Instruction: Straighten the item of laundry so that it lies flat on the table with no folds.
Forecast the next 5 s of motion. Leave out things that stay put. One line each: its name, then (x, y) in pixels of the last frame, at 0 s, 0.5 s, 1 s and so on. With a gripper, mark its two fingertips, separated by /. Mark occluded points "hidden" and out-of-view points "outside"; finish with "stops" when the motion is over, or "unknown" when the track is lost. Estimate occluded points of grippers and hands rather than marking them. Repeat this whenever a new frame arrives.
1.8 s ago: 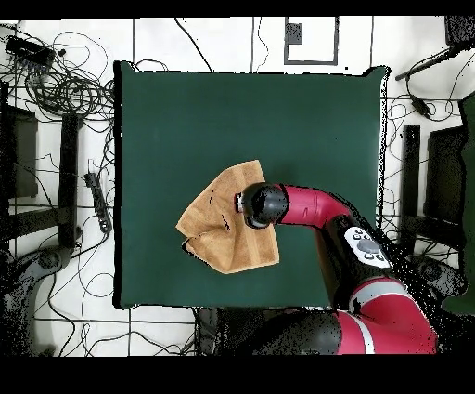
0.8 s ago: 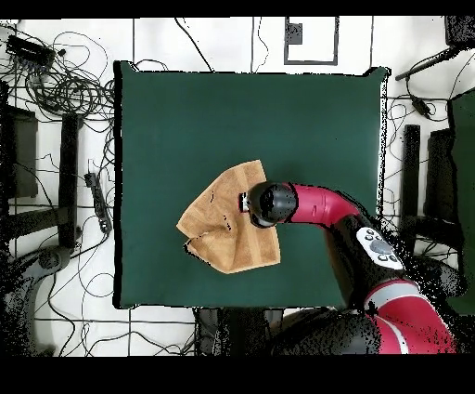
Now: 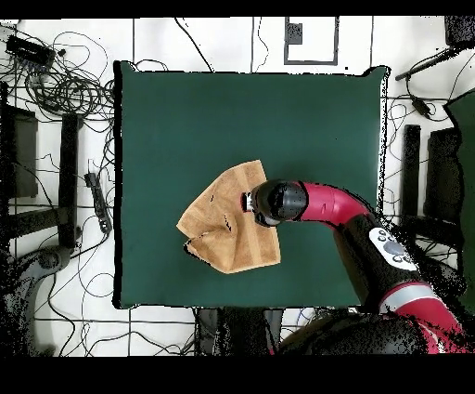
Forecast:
tan towel: (233, 221) (233, 221) (233, 221) (235, 221) (243, 220) (257, 219) (262, 219) (262, 219) (264, 219) stops
gripper: (246, 202)/(259, 201) (246, 202)/(259, 201) (246, 202)/(259, 201) (248, 203)/(261, 201) (262, 204)/(275, 201) (281, 206)/(294, 204) (288, 206)/(301, 205) (288, 206)/(302, 205) (291, 207)/(304, 205) (295, 207)/(309, 205) (295, 207)/(309, 205)

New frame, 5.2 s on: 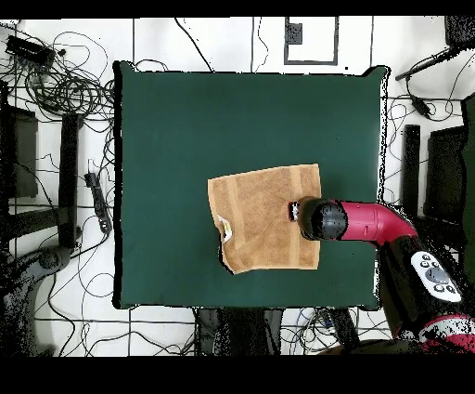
gripper: (295, 207)/(309, 205) (296, 207)/(309, 205) (296, 207)/(309, 205) (297, 207)/(311, 206) (299, 208)/(313, 207) (302, 209)/(316, 208) (303, 209)/(317, 208) stops

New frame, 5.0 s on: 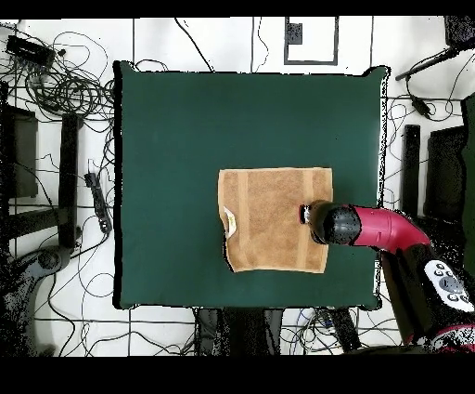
tan towel: (276, 219) (279, 220) (283, 220) (283, 220) (279, 219) (268, 217) (259, 217) (258, 216) (262, 216) stops
gripper: (306, 210)/(320, 209) (308, 210)/(322, 210) (314, 211)/(327, 211) (313, 211)/(327, 211) (309, 210)/(322, 209) (290, 206)/(303, 203) (271, 206)/(284, 202) (274, 206)/(288, 203) (297, 206)/(312, 204) (311, 203)/(325, 202) (311, 202)/(325, 202)

